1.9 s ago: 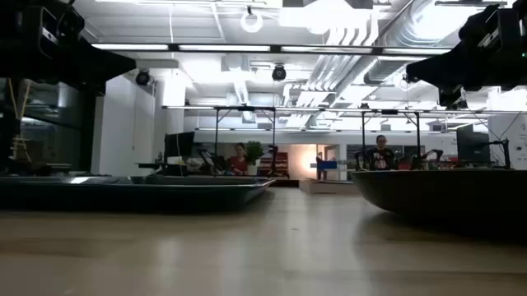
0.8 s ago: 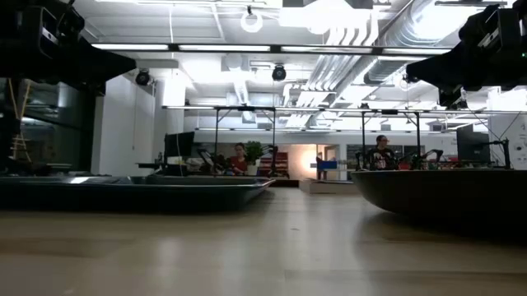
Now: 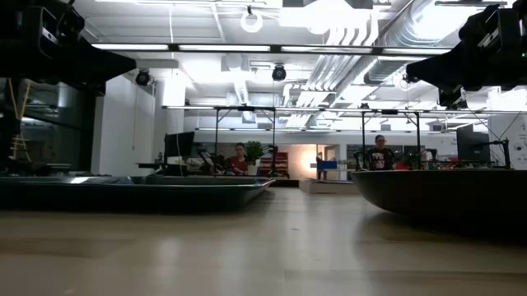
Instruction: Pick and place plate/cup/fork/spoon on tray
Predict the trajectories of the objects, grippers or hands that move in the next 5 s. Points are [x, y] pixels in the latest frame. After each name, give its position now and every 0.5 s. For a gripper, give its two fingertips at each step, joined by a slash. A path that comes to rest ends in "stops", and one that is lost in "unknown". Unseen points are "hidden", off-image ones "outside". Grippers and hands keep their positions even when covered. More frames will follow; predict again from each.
left gripper: [135, 62]/[135, 66] [135, 62]/[135, 66] [135, 62]/[135, 66] [135, 62]/[135, 66] [135, 62]/[135, 66] [135, 62]/[135, 66] [135, 62]/[135, 66] [135, 62]/[135, 66] [135, 50]/[134, 53] [134, 35]/[133, 38] [165, 29]/[161, 35]

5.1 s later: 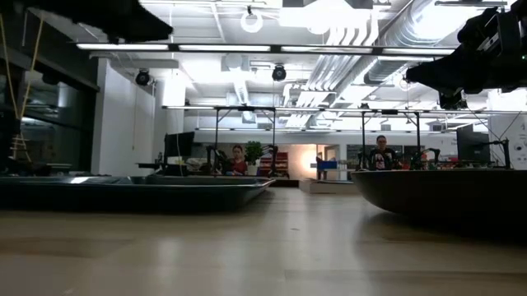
dark green tray: [132, 193] [132, 193] [132, 193] [132, 193] [132, 193] [134, 193] [121, 194] [123, 195] [123, 195] [138, 201] [138, 201]
left gripper: [172, 30]/[168, 36] [210, 92]/[202, 96] [200, 128]/[193, 129] [190, 163]/[185, 162] [181, 181]/[177, 180] [175, 187]/[171, 185] [156, 189]/[153, 186] [240, 153]/[184, 158] [234, 183]/[231, 181] [273, 187]/[268, 184] [206, 184]/[202, 180]

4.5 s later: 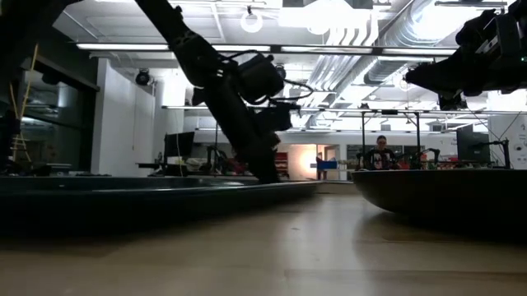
dark green tray: [138, 201] [138, 201] [138, 202] [138, 202] [138, 202] [170, 195] [177, 193] stops
left gripper: [273, 187]/[268, 184] [206, 184]/[202, 180] [138, 180]/[135, 176] [79, 179]/[78, 175] [53, 189]/[57, 185] [128, 181]/[131, 178] [180, 134]/[182, 132] [177, 140]/[180, 138] [102, 185]/[108, 182] [82, 185]/[87, 183] [129, 209]/[134, 205]

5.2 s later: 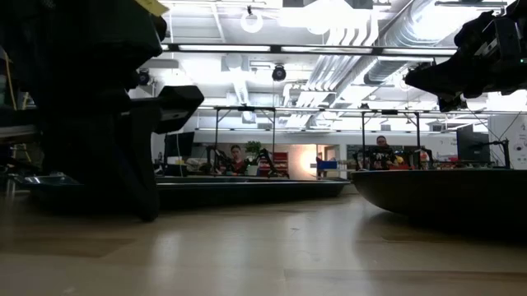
dark green tray: [176, 192] [168, 189] [164, 187] [167, 187] stops
left gripper: [147, 219]/[153, 214] [125, 199]/[129, 195] [120, 173]/[124, 170] [143, 138]/[146, 135] [166, 102]/[169, 100] [209, 58]/[208, 61] [212, 56]/[211, 60] [215, 61]/[213, 65] outside outside outside
right gripper: [404, 77]/[405, 81] [404, 77]/[405, 81] [404, 77]/[405, 81] [404, 77]/[405, 81] [404, 77]/[405, 81] [404, 67]/[405, 70] [401, 47]/[402, 50] [394, 39]/[394, 45] [382, 36]/[382, 49] [370, 34]/[369, 52] [363, 33]/[361, 55]

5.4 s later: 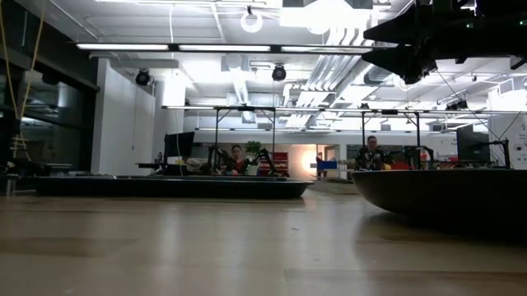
translucent blue cup: hidden hidden hidden hidden hidden [126, 25] [162, 44] [157, 46] [155, 47] [136, 59] [134, 94]
left gripper: outside outside outside outside outside outside [160, 20]/[164, 16] [154, 20]/[158, 16] [152, 20]/[156, 16] [136, 36]/[141, 31] [132, 65]/[135, 62]

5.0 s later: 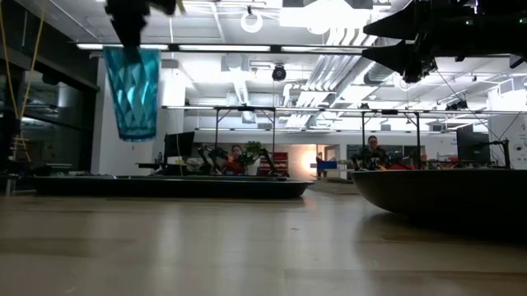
translucent blue cup: [133, 92] [146, 118] [144, 139] [142, 149] stops
left gripper: [132, 62]/[135, 60] [136, 97]/[140, 95] [131, 119]/[135, 117] [130, 107]/[142, 105] [132, 65]/[159, 62] [134, 23]/[177, 19] [153, 23]/[137, 7] [154, 24]/[119, 7] stops
right gripper: [363, 30]/[361, 53] [364, 26]/[362, 50] [365, 24]/[362, 48] [365, 21]/[363, 45] [365, 17]/[363, 41] [366, 13]/[364, 37] [365, 13]/[364, 38] [376, 62]/[379, 81] [411, 109]/[415, 120] [459, 147]/[464, 156] [497, 185]/[506, 194]

